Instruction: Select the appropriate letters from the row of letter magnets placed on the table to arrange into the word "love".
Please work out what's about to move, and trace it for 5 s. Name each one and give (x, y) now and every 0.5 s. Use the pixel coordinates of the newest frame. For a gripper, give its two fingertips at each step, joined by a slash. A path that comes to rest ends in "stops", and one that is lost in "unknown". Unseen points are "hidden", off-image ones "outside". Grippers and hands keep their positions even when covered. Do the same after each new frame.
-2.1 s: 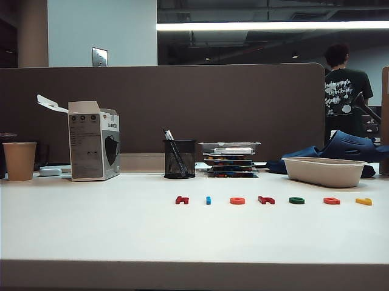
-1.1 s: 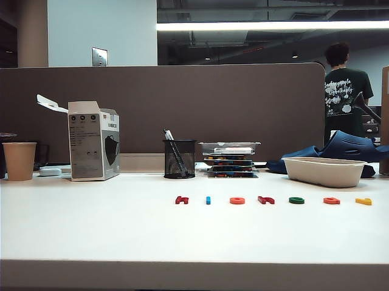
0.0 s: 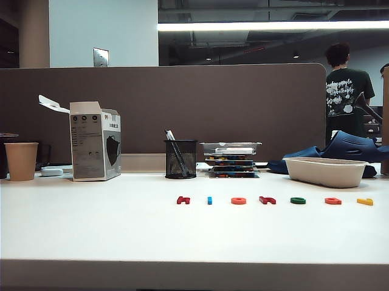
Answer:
robot's right gripper: outside outside outside outside outside outside (260, 57)/(262, 58) (216, 141)/(229, 143) (198, 181)/(212, 182) (201, 198)/(214, 198) (213, 203)/(217, 203)

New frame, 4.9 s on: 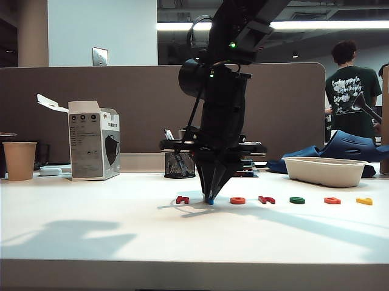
blue letter l magnet: (210, 201) (234, 194) (240, 218) stops
robot's right gripper: (207, 201)/(211, 201) (235, 204)/(240, 204) (235, 218)/(240, 218) (226, 218)/(245, 219) (228, 203)/(246, 204) (226, 178)/(248, 181) (226, 189)/(246, 191) (230, 196)/(251, 197) (228, 199)/(246, 200) (230, 200)/(244, 200) (235, 201)/(249, 201)

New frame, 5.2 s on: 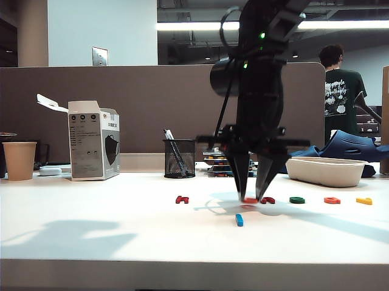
orange letter o magnet: (250, 201) (275, 167) (276, 205) (284, 222) stops
yellow letter v magnet: (364, 201) (364, 201) (364, 201) (364, 201) (364, 201) (364, 201) (364, 201) (364, 201) (364, 201) (367, 201) (376, 201)
robot's right gripper: (241, 197)/(256, 197) (266, 166)/(281, 166) (266, 201)/(284, 204) (276, 219)/(295, 220) (271, 218)/(297, 220) (258, 177)/(283, 178) (351, 168)/(366, 166) (349, 187)/(361, 185) (352, 197)/(363, 195) (356, 202)/(364, 201) (371, 201)/(373, 200)

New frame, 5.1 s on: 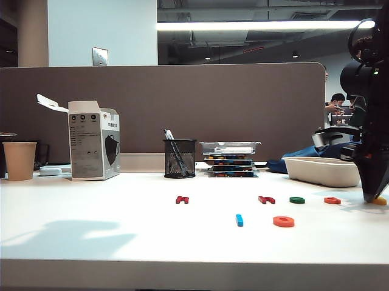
yellow letter v magnet: (378, 201) (374, 169) (364, 171) (338, 208) (333, 221) (336, 223) (337, 223) (337, 223) (337, 223) (333, 223) (330, 222)
robot's right gripper: (371, 200)/(374, 200) (364, 154)/(367, 154) (353, 165)/(356, 166) (329, 215)/(333, 215) (322, 218)/(328, 219) (315, 217)/(325, 218) (319, 200)/(329, 202) (352, 213)/(355, 213) (351, 218)/(354, 218) (343, 218)/(347, 219) (346, 210)/(350, 210)

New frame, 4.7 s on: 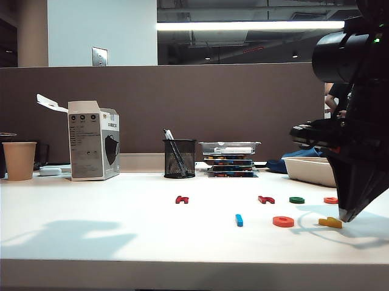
green letter e magnet: (297, 200) (297, 200) (297, 200) (297, 200) (297, 200) (297, 200) (297, 200) (297, 200) (299, 201) (307, 169) (368, 160)
robot's right gripper: (343, 219)/(346, 219) (332, 179)/(335, 180) (289, 159)/(310, 161) (288, 190)/(309, 190) (288, 191)/(308, 191) (286, 198)/(307, 197) (288, 201)/(306, 200) (290, 200)/(304, 200) (291, 200)/(305, 200) (297, 168)/(311, 168) (359, 159)/(375, 159)

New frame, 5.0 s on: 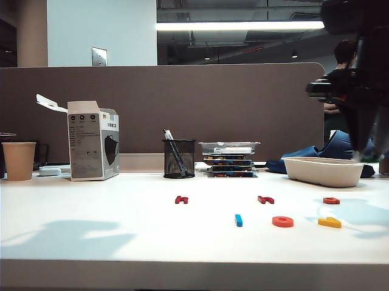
green letter e magnet: (368, 159) (375, 192) (379, 218) (376, 222) stops
robot's right gripper: (358, 159)/(374, 158) (370, 215)/(387, 216) (369, 214)/(386, 215) (365, 215)/outside (344, 150)/(351, 151) outside outside outside outside outside outside

